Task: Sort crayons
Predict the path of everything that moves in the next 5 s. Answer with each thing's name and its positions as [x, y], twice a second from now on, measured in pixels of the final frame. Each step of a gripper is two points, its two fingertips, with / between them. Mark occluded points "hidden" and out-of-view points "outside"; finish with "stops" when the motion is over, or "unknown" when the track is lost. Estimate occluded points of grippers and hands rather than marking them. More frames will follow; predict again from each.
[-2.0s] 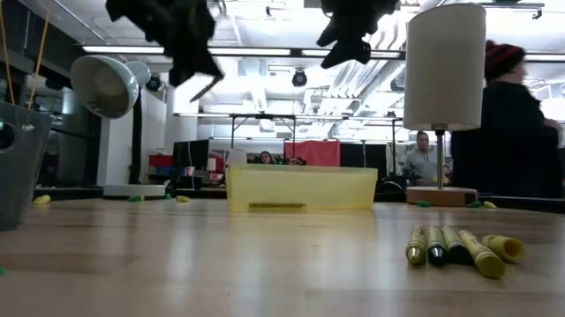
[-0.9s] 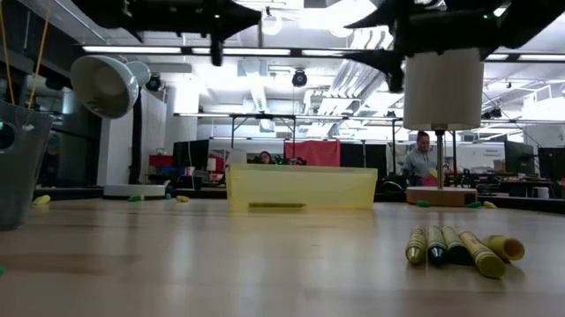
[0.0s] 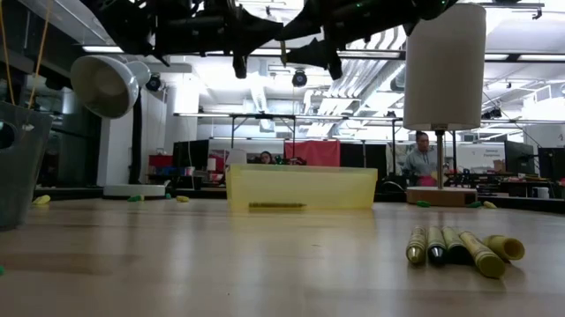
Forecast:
yellow crayon: [282, 48] [309, 69] [331, 85] hidden hidden hidden hidden hidden hidden hidden hidden
yellow crayon: [417, 245] [417, 245] [417, 245] [417, 245] [417, 245] [417, 245] [417, 245] [417, 245] [417, 245] [407, 243] [398, 241]
robot's left gripper: [283, 30]/[283, 30] [284, 33]/[284, 33] [237, 80]/[240, 72] stops
robot's right gripper: [275, 40]/[281, 59] [280, 53]/[280, 54] [329, 102]/[329, 102] [323, 180]/[323, 180] [322, 192]/[327, 193] [320, 111]/[328, 124] [414, 64]/[377, 77] [398, 154]/[350, 158] [418, 222]/[363, 219] [426, 235]/[371, 231] [411, 253]/[364, 247]

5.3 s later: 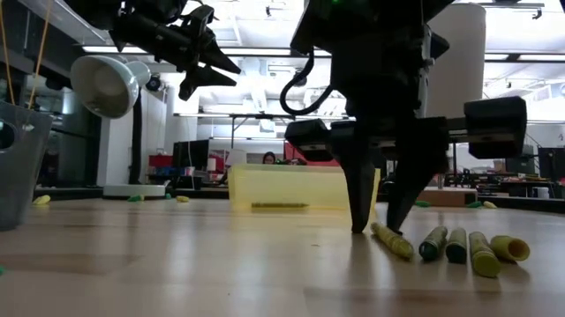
yellow crayon: [392, 240] [348, 232] [362, 216] [364, 162] [326, 71] [293, 19] [280, 9] [272, 3] [271, 3] [273, 30] [277, 77]
robot's left gripper: [236, 84]/[240, 74] [234, 73]/[237, 62] [217, 44]/[220, 35] [218, 48]/[221, 39] [237, 47]/[239, 39] [264, 12]/outside [266, 13]/outside [272, 1]/outside outside outside [260, 56]/[260, 56]
robot's right gripper: [398, 258]/[372, 254] [380, 247]/[379, 246] [390, 214]/[390, 214] [407, 178]/[407, 178] [318, 68]/[318, 68] [298, 28]/[298, 28] [277, 18]/[277, 18] [275, 15]/[275, 15] [275, 15]/[275, 15] [279, 13]/[279, 16] [336, 26]/[343, 37]

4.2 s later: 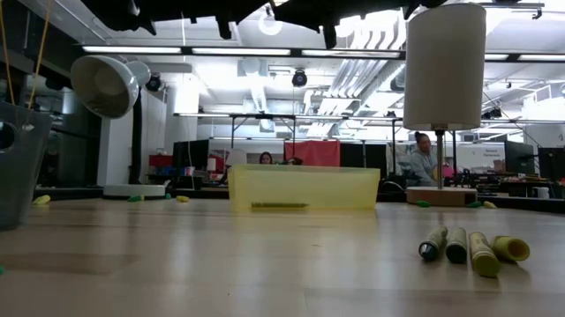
yellow crayon: [271, 3] [275, 49] [278, 95] hidden hidden hidden hidden hidden hidden hidden hidden
robot's left gripper: outside [256, 8]/[256, 8] [282, 88]/[282, 88] [282, 175]/[282, 175] [285, 186]/[285, 186] [270, 195]/[270, 194] [269, 193]/[276, 192] [281, 107]/[288, 98] [233, 26]/[235, 11] [225, 20]/[227, 5] [225, 20]/[227, 6]
robot's right gripper: [275, 15]/[275, 15] [303, 15]/[306, 23] [339, 33]/[347, 44] [341, 39]/[350, 50] [341, 39]/[350, 50] [341, 39]/[349, 50] [341, 39]/[349, 50] [339, 34]/[346, 47] [339, 19]/[341, 36] [350, 7]/[341, 34] [486, 161]/[431, 172]

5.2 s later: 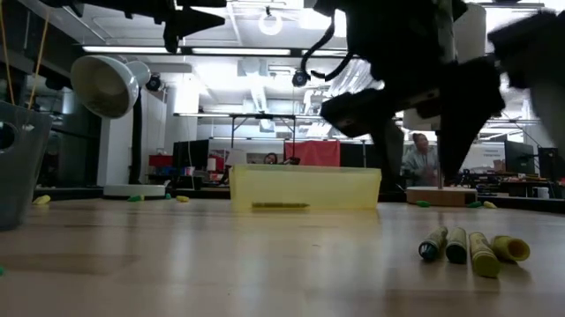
dark green crayon: [433, 243] [433, 243] [433, 243] [433, 243] [433, 243] [433, 243] [433, 243] [414, 242] [383, 239] [362, 220] [371, 176]
robot's left gripper: [225, 21]/[227, 6] [225, 21]/[227, 7] [225, 21]/[227, 6] [225, 22]/[227, 8] [224, 26]/[226, 11] [224, 26]/[226, 12] [223, 32]/[225, 18] [223, 32]/[225, 19] [223, 32]/[225, 19] [218, 25]/[220, 9] [209, 22]/[212, 9]
robot's right gripper: [450, 183]/[397, 189] [424, 190]/[375, 192] [535, 154]/[470, 168] [491, 152]/[446, 156] [388, 146]/[352, 149] [414, 212]/[376, 213] [439, 214]/[395, 217] [420, 241]/[381, 239] [404, 248]/[375, 246] [391, 238]/[391, 238] [391, 161]/[391, 161]

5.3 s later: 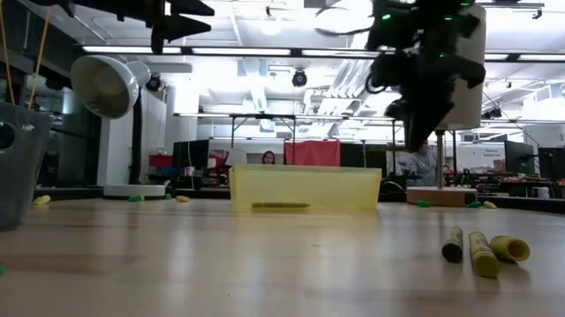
dark green crayon: [387, 149] [318, 65] [305, 6] [305, 6] [305, 5] [297, 1] [269, 3] [265, 10] [269, 42] [273, 74] hidden
robot's left gripper: [211, 28]/[214, 15] [213, 24]/[216, 10] [225, 5]/outside [235, 11]/outside [249, 16]/outside [258, 17]/[258, 0] [270, 3]/outside outside [255, 8]/[255, 8] [278, 69]/[278, 69] [296, 158]/[296, 158]
robot's right gripper: [411, 151]/[411, 151] [327, 76]/[327, 76] [312, 24]/[312, 24] [312, 25]/[312, 25] [312, 24]/[312, 24] [306, 15]/[306, 15] [270, 15]/[270, 15] [269, 17]/[269, 17] [300, 29]/[305, 41] [341, 48]/[351, 60] [348, 58]/[361, 69]

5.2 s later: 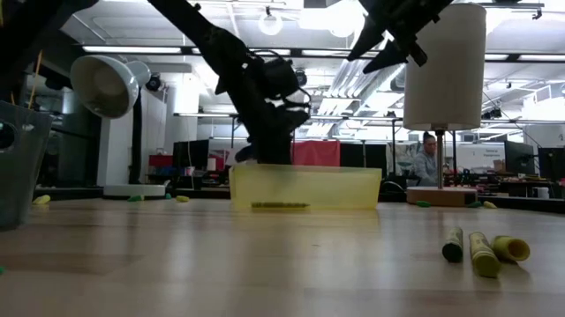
dark green crayon: [453, 244] [453, 244] [453, 244] [453, 244] [453, 244] [453, 244] [453, 244] [453, 244] [456, 244] [451, 244] [426, 243]
robot's left gripper: [289, 177]/[290, 177] [285, 186]/[285, 186] [285, 186]/[290, 184] [286, 116]/[294, 106] [243, 41]/[247, 25] [219, 22]/[220, 5] [219, 23]/[220, 6] [218, 32]/[220, 15] [218, 36]/[219, 19] [218, 38]/[219, 21] [217, 41]/[219, 25]
robot's right gripper: [350, 61]/[363, 72] [350, 61]/[364, 72] [350, 61]/[364, 72] [349, 61]/[362, 72] [340, 43]/[347, 60] [330, 33]/[332, 54] [428, 49]/[383, 79] [444, 157]/[379, 167] [458, 221]/[391, 221] [444, 249]/[381, 242] [429, 264]/[389, 258]

